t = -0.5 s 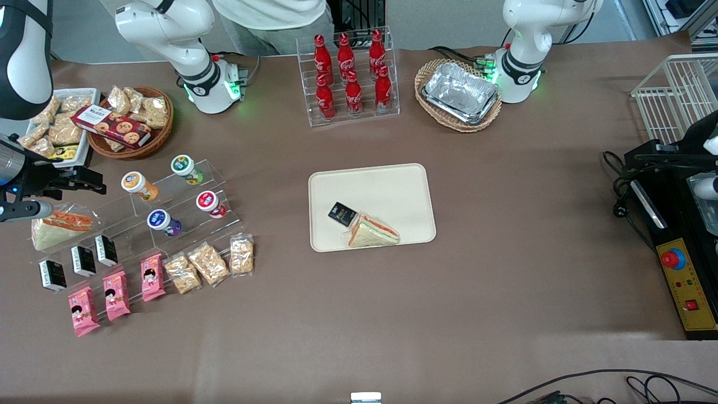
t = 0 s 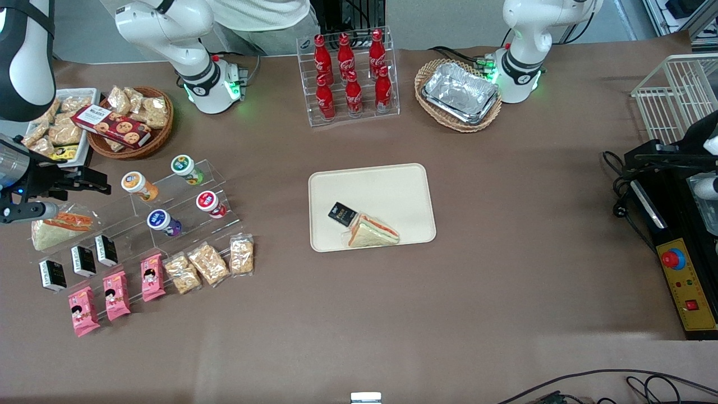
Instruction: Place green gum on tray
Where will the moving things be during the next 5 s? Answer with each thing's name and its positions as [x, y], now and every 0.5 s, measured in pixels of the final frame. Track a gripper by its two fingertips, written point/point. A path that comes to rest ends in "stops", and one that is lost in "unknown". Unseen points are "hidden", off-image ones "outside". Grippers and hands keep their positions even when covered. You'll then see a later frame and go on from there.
green gum bottle: [186, 169] [186, 169] [186, 169] [186, 169] [186, 169] [186, 169] [186, 169] [186, 169] [182, 167] [171, 163] [160, 158]
gripper: [70, 196]/[109, 191] [84, 190]/[121, 184] [118, 164]/[154, 160] [133, 153]/[167, 149] [147, 164]/[179, 161] [162, 166]/[193, 166] [167, 167]/[196, 167] [173, 168]/[197, 168] [176, 168]/[194, 168] [148, 162]/[168, 162] [115, 147]/[138, 147]

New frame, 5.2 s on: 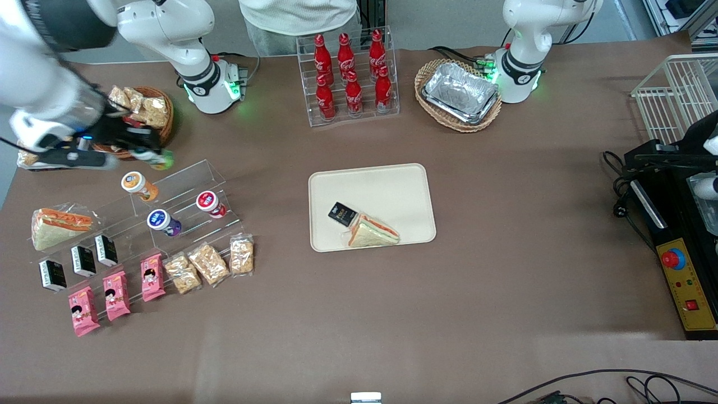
green gum bottle: [156, 156] [222, 170] [278, 183] [298, 192] [315, 193] [320, 190] stops
gripper: [137, 150]/[160, 151] [236, 144]/[258, 147] [270, 177]/[290, 179] [284, 191]/[302, 193] [307, 186]/[324, 189] [311, 185]/[327, 188] [308, 185]/[332, 190] [301, 185]/[329, 191] [227, 186]/[260, 193] [102, 208]/[136, 215] unknown

